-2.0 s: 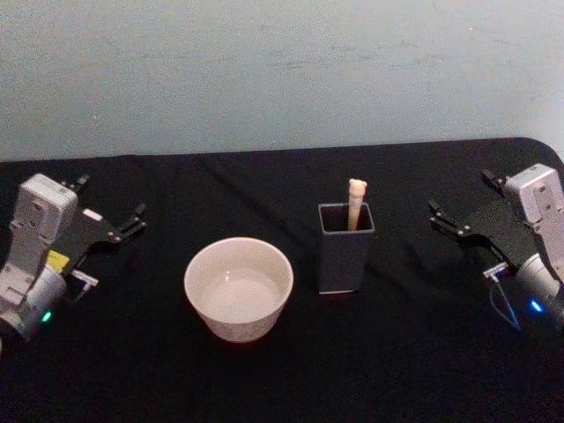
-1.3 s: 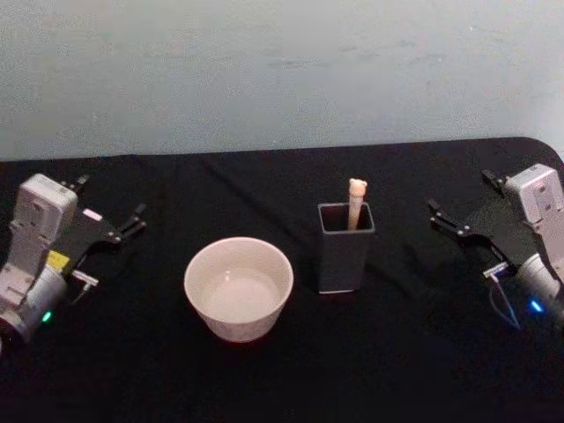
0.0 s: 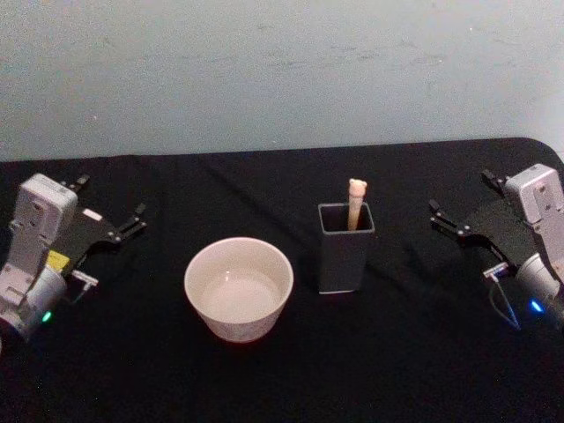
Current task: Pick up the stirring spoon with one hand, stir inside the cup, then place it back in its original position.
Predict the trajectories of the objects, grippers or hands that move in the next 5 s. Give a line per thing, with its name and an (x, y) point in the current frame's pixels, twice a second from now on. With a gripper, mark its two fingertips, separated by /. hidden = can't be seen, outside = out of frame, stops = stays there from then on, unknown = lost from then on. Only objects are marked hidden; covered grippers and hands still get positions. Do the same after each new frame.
metal spoon with beige bear handle: (352, 234) (352, 234) (352, 234) (352, 234) (352, 234) (352, 234) (352, 234) (352, 233) (350, 225) (348, 216) (344, 200)
robot's right gripper: (436, 204)/(486, 176) (427, 199)/(475, 169) (398, 201)/(438, 167) (363, 205)/(394, 171) (339, 206)/(368, 172) (331, 207)/(358, 173) (332, 205)/(357, 174) (338, 197)/(351, 181) (343, 193)/(349, 185) (340, 190)/(346, 182) (345, 155)/(352, 147)

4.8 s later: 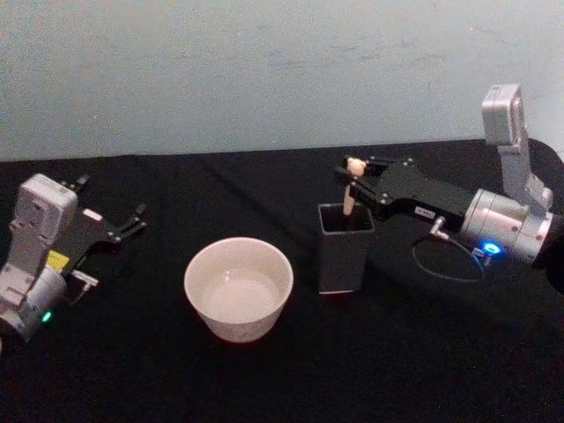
metal spoon with beige bear handle: (347, 211) (339, 184) (332, 156) (293, 156) (248, 192) (234, 221) (234, 237) (234, 252) (243, 264) (255, 275) (239, 266)
robot's right gripper: (341, 170)/(348, 162) (353, 130)/(360, 121) (344, 103)/(352, 93) (285, 108)/(292, 97) (230, 153)/(236, 142) (217, 199)/(222, 187) (216, 218)/(221, 206) (216, 225)/(221, 214) (234, 224)/(239, 213) (240, 243)/(244, 231) (213, 244)/(218, 232)

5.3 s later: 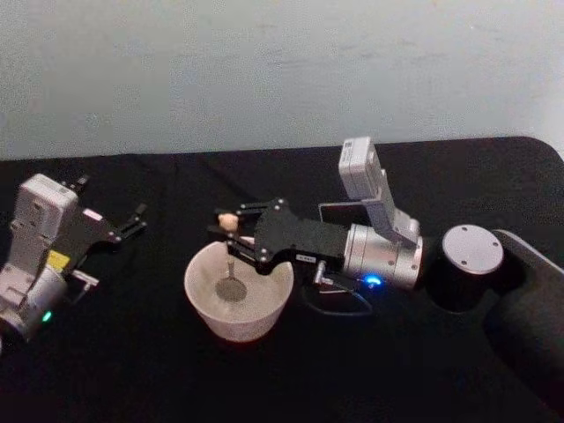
metal spoon with beige bear handle: (230, 261) (247, 251) (256, 263) (252, 273) (251, 264) (250, 255) (256, 256) (257, 274) (239, 275) (248, 265) (257, 254)
robot's right gripper: (214, 228)/(218, 216) (231, 217)/(236, 205) (247, 229)/(252, 218) (223, 248)/(228, 236) (211, 229)/(216, 217) (227, 216)/(233, 205) (245, 219)/(250, 208) (244, 248)/(249, 236) (219, 240)/(224, 228) (222, 220)/(228, 208) (241, 217)/(247, 206)

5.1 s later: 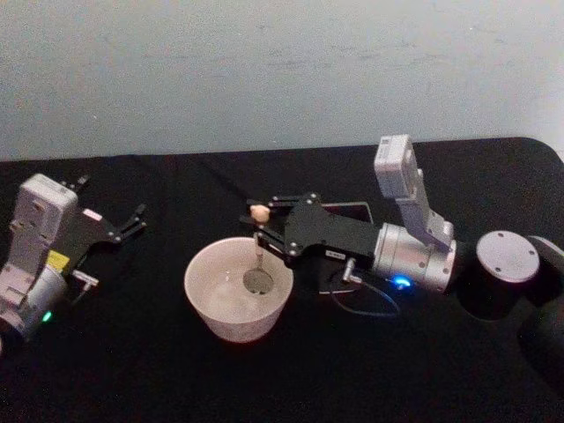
metal spoon with beige bear handle: (259, 252) (248, 276) (231, 272) (238, 253) (246, 243) (267, 211) (296, 176) (340, 161) (354, 172) (351, 198) (350, 221)
robot's right gripper: (245, 220)/(251, 208) (237, 250)/(242, 238) (210, 241)/(215, 229) (224, 217)/(229, 206) (233, 212)/(238, 201) (248, 174)/(254, 162) (290, 134)/(297, 122) (341, 118)/(349, 107) (352, 133)/(360, 122) (344, 162)/(351, 152) (342, 185)/(350, 177)

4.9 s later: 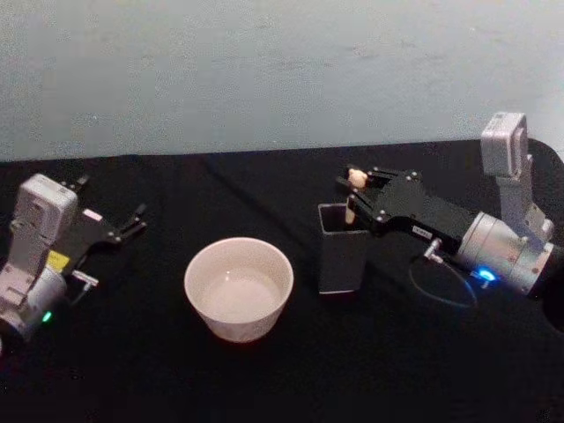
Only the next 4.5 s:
metal spoon with beige bear handle: (350, 219) (350, 226) (349, 232) (349, 238) (352, 234) stops
robot's right gripper: (342, 182)/(350, 173) (341, 199)/(349, 191) (339, 205)/(347, 198) (334, 209)/(349, 196) (326, 216)/(357, 187) (332, 181)/(371, 146) (389, 137)/(439, 115) (383, 199)/(430, 180) stops

